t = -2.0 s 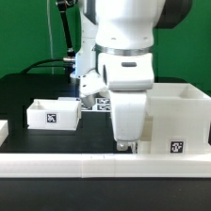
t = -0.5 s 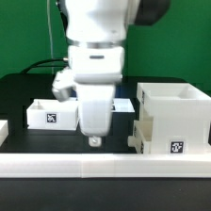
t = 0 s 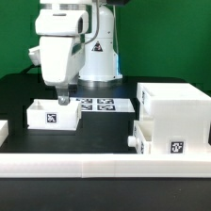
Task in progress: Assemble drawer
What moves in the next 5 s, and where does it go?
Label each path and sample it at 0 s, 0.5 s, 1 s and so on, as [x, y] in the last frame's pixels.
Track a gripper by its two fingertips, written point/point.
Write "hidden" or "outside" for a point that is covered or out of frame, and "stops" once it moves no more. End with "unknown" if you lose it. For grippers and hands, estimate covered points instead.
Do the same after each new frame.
white drawer with knob: [54, 114] [54, 114] [54, 114] [54, 114] [54, 114] [54, 114] [54, 114] [58, 114] [63, 113] [70, 111] [89, 107]
gripper: [65, 104]/[71, 95] [56, 100]/[65, 91] [53, 101]/[73, 94] [55, 100]/[83, 96] [55, 101]/[85, 99] [60, 108]/[89, 106] [64, 117]/[93, 115] [72, 117]/[89, 116] [80, 117]/[81, 116] [89, 110]/[91, 110] [108, 104]/[110, 104]

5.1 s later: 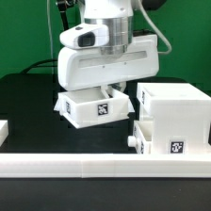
white drawer with knob: [93, 106] [101, 112] [107, 115] [109, 115] [111, 116] [113, 115] [116, 114] [118, 117] [119, 118] [121, 119] [123, 120]
gripper: [112, 105]/[114, 104] [114, 108]/[115, 107] [108, 108]/[109, 107] [104, 110]/[104, 109] [101, 110]/[101, 109] [101, 111]/[101, 110] [102, 112]/[102, 112] [104, 116]/[104, 115] [106, 116]/[106, 116] [108, 116]/[108, 115] [108, 118]/[108, 117]

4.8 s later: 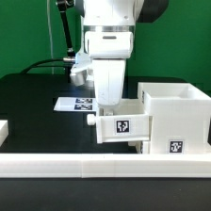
white drawer with knob: [122, 120] [124, 120] [124, 120] [125, 120] [126, 121] [127, 121] [127, 121] [127, 121] [127, 121] [133, 120] [161, 119]
gripper: [108, 118]/[108, 117] [111, 118]/[110, 117] [110, 118]/[110, 117] [112, 118]/[111, 117] [112, 118]/[111, 118] [113, 115]/[112, 109] [115, 96]/[112, 88] [86, 98]/[83, 89] [78, 126]/[77, 114] [91, 129]/[90, 116] [119, 128]/[114, 115]

